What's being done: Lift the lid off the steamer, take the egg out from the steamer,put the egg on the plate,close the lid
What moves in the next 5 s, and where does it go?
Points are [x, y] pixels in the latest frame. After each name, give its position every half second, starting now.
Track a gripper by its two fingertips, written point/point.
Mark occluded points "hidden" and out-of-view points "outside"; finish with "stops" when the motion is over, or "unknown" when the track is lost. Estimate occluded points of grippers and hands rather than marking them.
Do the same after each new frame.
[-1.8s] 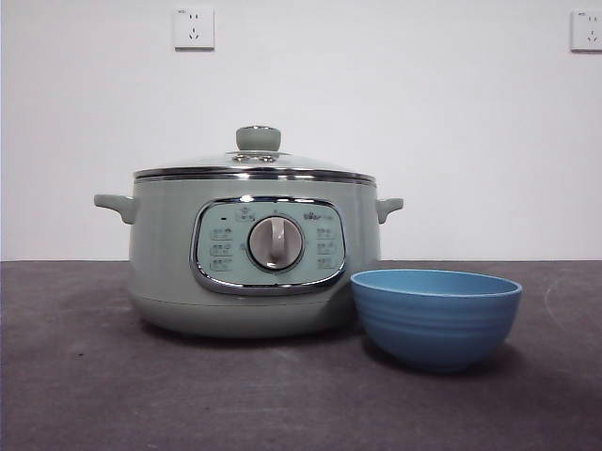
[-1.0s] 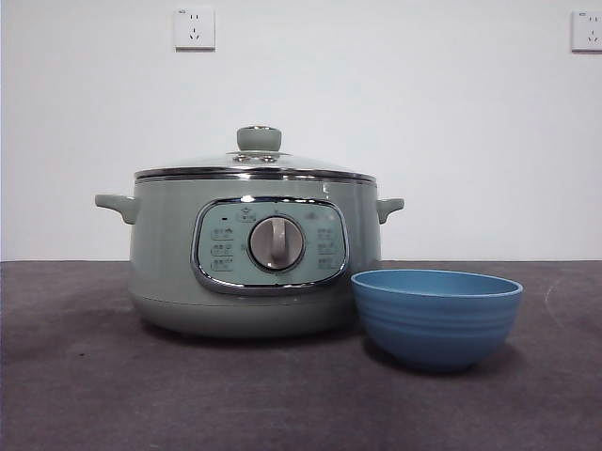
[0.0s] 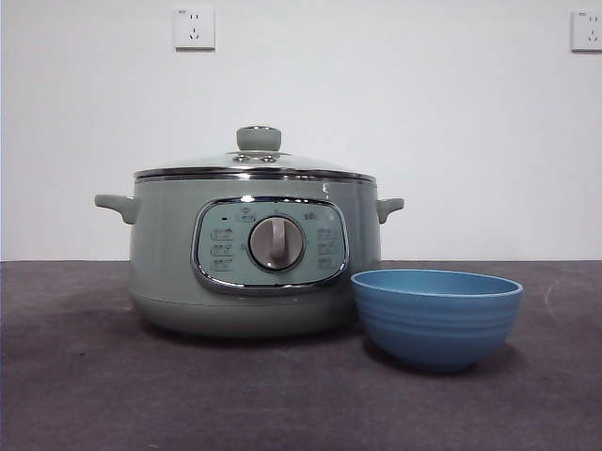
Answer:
glass lid with green knob: [255, 161] [255, 161] [255, 161] [255, 161] [255, 161] [255, 161] [255, 161] [252, 142] [246, 114] hidden hidden
left gripper: outside outside outside [216, 82]/[274, 52] [227, 119]/[282, 101] [236, 149]/[287, 143] [237, 148]/[281, 147] [233, 125]/[277, 122] [226, 90]/[271, 85] outside outside
right gripper: outside outside outside outside outside outside outside outside outside [319, 47]/[378, 94] [232, 164]/[293, 180]

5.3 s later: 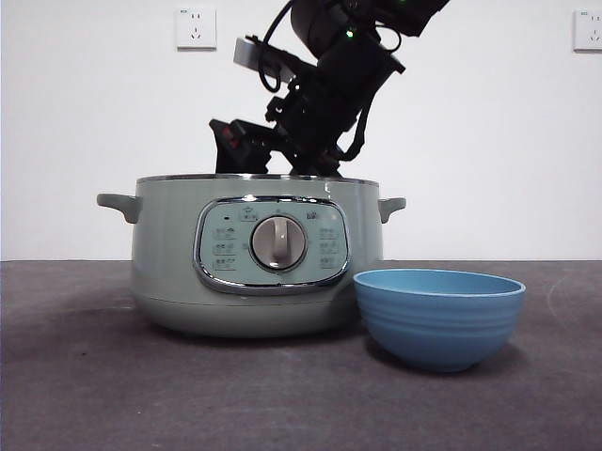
glass lid with green knob: hidden hidden hidden hidden hidden hidden hidden hidden [142, 6] [199, 50] [236, 117]
brown egg: hidden hidden [265, 146] hidden [460, 111] [437, 263] [433, 308] hidden hidden hidden hidden
left gripper: outside outside outside outside outside outside outside outside outside [204, 49]/[253, 49] [218, 93]/[265, 92]
right gripper: [216, 214]/[277, 224] [228, 213]/[268, 216] [233, 158]/[268, 160] outside [416, 127]/[449, 147] [393, 280]/[429, 286] [393, 322]/[428, 329] [383, 296]/[435, 304] [399, 149]/[459, 155] outside outside

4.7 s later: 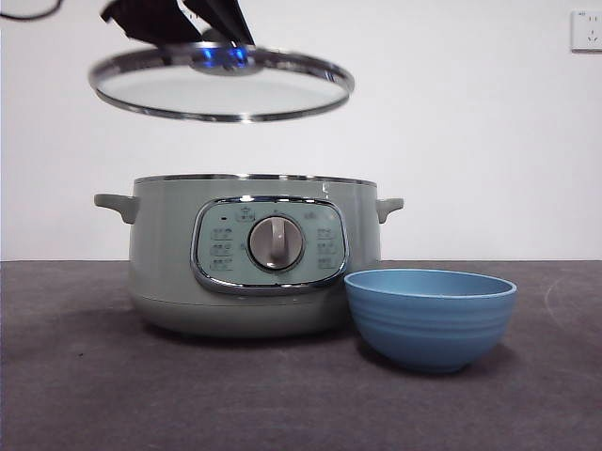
glass lid with green knob: [222, 80] [242, 133] [255, 157] stops
left gripper: [204, 49]/[253, 49] [224, 112]/[270, 110] [238, 144]/[281, 140] [238, 148]/[282, 146] [236, 148]/[285, 143] [199, 68]/[256, 55] outside outside outside outside outside

